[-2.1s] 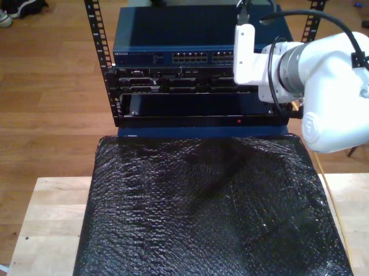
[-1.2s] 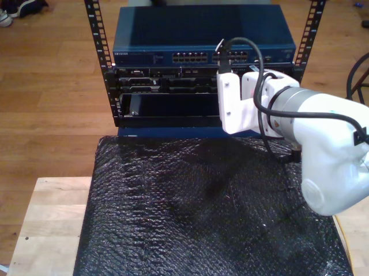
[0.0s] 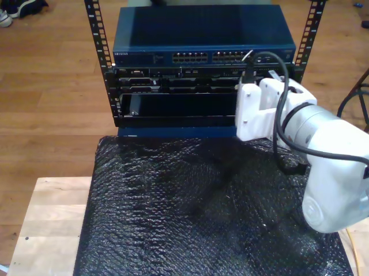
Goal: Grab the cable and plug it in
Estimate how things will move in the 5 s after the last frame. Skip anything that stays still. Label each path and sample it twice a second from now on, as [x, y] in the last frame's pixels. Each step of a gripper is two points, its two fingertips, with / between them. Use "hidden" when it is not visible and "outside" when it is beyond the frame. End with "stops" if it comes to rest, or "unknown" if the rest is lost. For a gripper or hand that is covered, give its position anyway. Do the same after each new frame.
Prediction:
yellow ethernet cable: [317, 175] [312, 168] [309, 162] [310, 161] [311, 162] [310, 160] [307, 160] [304, 157] [303, 156] stops
robot's right gripper: [254, 91]/[254, 86] [245, 85]/[246, 80] [249, 72]/[250, 68] [257, 68]/[257, 64] [256, 68]/[256, 64] [260, 65]/[261, 61] [258, 67]/[258, 63] [252, 66]/[253, 62] stops

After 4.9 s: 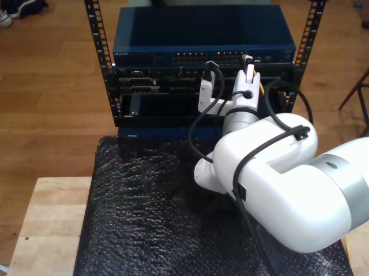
robot's right gripper: [250, 66]/[251, 62] [250, 64]/[251, 60] [248, 65]/[249, 61] [247, 64]/[247, 60] [247, 70]/[249, 59] [245, 75]/[253, 53] [274, 95]/[281, 70] [335, 130]/[330, 98] outside outside outside

